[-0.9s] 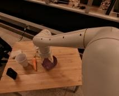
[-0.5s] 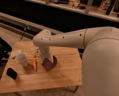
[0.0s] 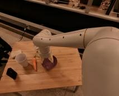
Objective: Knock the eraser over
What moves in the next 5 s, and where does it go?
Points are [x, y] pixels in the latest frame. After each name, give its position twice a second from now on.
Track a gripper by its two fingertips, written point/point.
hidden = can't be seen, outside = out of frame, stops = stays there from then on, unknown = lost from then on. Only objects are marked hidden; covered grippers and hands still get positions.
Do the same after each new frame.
robot's right gripper: [41, 63]/[53, 62] [41, 63]/[53, 62] [41, 63]/[53, 62] [41, 63]/[53, 62] [41, 63]/[53, 62] [40, 64]/[52, 61] [33, 66]/[45, 61] [27, 68]/[39, 61] [23, 70]/[34, 62] [19, 73]/[31, 63] [20, 70]/[32, 61]

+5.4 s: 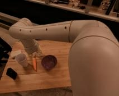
black eraser: [12, 74] [12, 74] [12, 74] [12, 74] [12, 74] [12, 74] [12, 74] [11, 74] [9, 74] [6, 76] [5, 77]
robot's right gripper: [30, 62]/[43, 56] [28, 67]/[39, 59] [25, 70]/[36, 61] [22, 72]/[33, 62] [22, 72]/[32, 63] [20, 74]/[30, 64] [16, 75]/[26, 65] [10, 77]/[20, 66] [3, 79]/[12, 66] outside/[1, 63] outside/[1, 63]

